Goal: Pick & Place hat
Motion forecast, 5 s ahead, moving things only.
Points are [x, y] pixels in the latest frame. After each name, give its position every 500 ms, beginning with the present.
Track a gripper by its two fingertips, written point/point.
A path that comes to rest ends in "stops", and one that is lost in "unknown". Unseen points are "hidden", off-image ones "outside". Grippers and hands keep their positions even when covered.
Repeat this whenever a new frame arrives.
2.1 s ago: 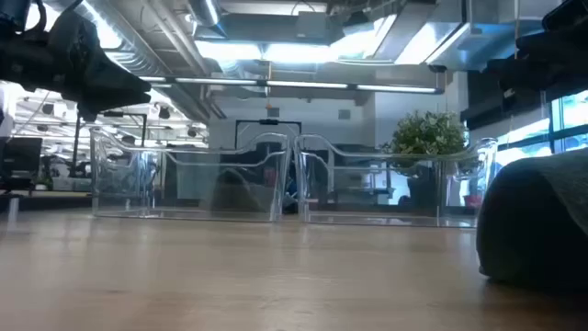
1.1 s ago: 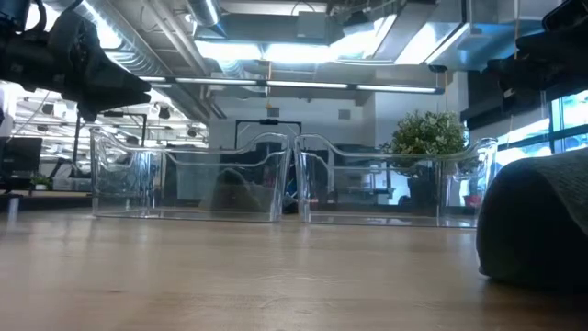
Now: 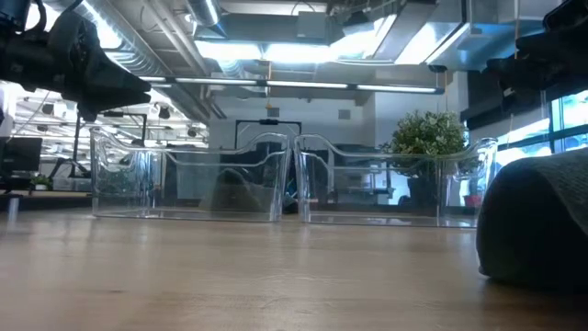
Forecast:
dark gray baseball cap: [547, 223] [547, 223] [547, 223] [547, 223] [547, 223] [547, 223] [547, 223] [547, 223] [541, 223] [532, 223] [531, 222]
robot's right gripper: [515, 48]/[488, 66] [497, 62]/[478, 64] [484, 53]/[470, 64] [471, 30]/[464, 49] outside/[440, 18] outside outside outside outside outside outside

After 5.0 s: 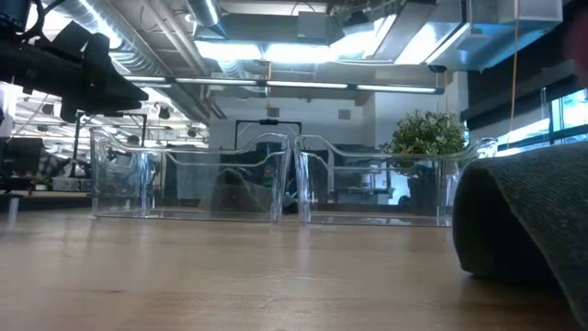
maroon baseball cap: [584, 44] [486, 40] [431, 74] [438, 139] [439, 154] stops
robot's left gripper: [142, 105]/[148, 98] [142, 106]/[149, 99] [142, 105]/[149, 100] [142, 106]/[148, 100] [141, 105]/[148, 100] [148, 94]/[153, 86] [150, 92]/[154, 81] [156, 75]/[155, 52] [145, 49]/[134, 17] [75, 64]/[53, 40] outside
robot's right gripper: outside outside [429, 44]/[429, 44] [438, 109]/[438, 109] [436, 104]/[437, 103] [380, 39]/[384, 45] [366, 40]/[370, 45] [365, 47]/[369, 51] [365, 52]/[369, 55] [364, 57]/[370, 60] [364, 58]/[370, 61]

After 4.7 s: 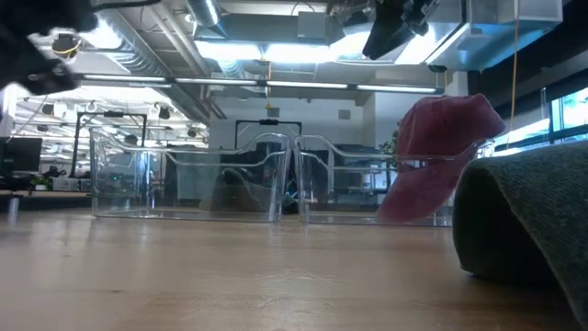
green baseball cap: hidden hidden hidden hidden hidden hidden [7, 210] [12, 175] [107, 76] [158, 63] [156, 93]
robot's left gripper: outside outside outside outside outside outside outside outside outside [160, 23]/[160, 23] [159, 71]/[159, 71]
robot's right gripper: [364, 57]/[370, 60] [367, 60]/[373, 63] [372, 64]/[378, 66] [373, 64]/[379, 67] stops

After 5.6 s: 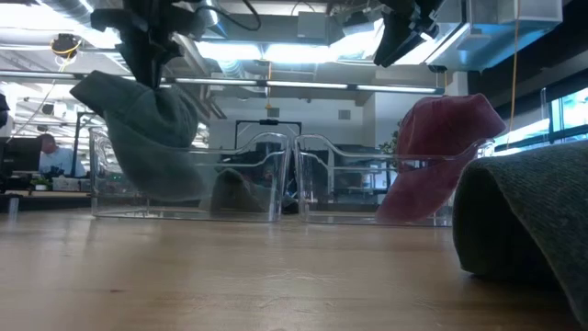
green baseball cap: [145, 133] [142, 144] stops
green baseball cap: [234, 192] [234, 192] [234, 192] [234, 192] [234, 192] [234, 192] [234, 192] [234, 192] [242, 181] [273, 103] [252, 56]
robot's left gripper: [153, 96]/[151, 96] [154, 96]/[148, 95] [152, 83]/[144, 83] [185, 64]/[190, 58] [243, 121]/[250, 116] [238, 178]/[247, 175] [237, 185]/[246, 182] [237, 184]/[241, 184] [250, 165]/[250, 165] [280, 80]/[280, 80] [269, 29]/[269, 29]
robot's right gripper: [376, 66]/[382, 68] [376, 66]/[382, 68] [376, 66]/[382, 68] [376, 66]/[382, 68] [376, 71]/[385, 73] [377, 75]/[386, 76] [377, 75]/[386, 76] [377, 75]/[386, 76] [377, 75]/[386, 76] [375, 76]/[385, 80] [338, 37]/[345, 54]

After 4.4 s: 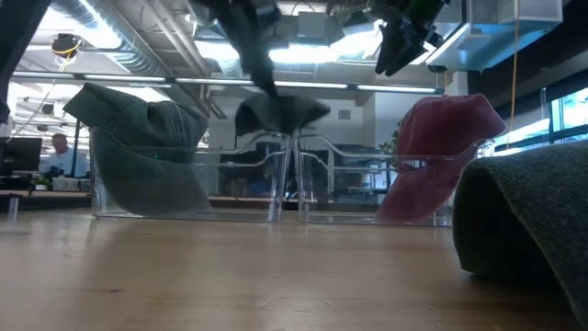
green baseball cap: [278, 114] [250, 61] [258, 40] [273, 46] hidden hidden hidden hidden hidden hidden hidden
robot's left gripper: [278, 97]/[278, 97] [267, 39]/[267, 39] [272, 18]/[272, 18] [282, 15]/[281, 16] outside [234, 1]/outside outside outside outside outside outside
robot's right gripper: [377, 75]/[386, 77] [346, 49]/[354, 63] [328, 19]/[333, 39] [324, 12]/[325, 20] [326, 12]/[326, 13] outside outside outside stops

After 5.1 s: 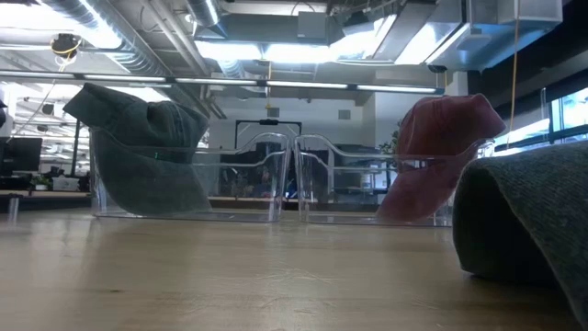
green baseball cap: hidden [296, 9] [213, 51] [219, 67] [206, 57] [202, 74] [191, 92] [207, 95] [197, 93] [178, 115] [176, 127]
robot's left gripper: outside outside outside [238, 3]/[239, 1] outside [218, 20]/[218, 17] [198, 61]/[198, 59] [218, 37]/[218, 35] [202, 27]/[202, 25] [194, 43]/[193, 41] [197, 59]/[197, 54]
robot's right gripper: outside outside [361, 5]/[365, 17] [358, 25]/[362, 35] [348, 50]/[352, 57] [346, 39]/[350, 47] stops

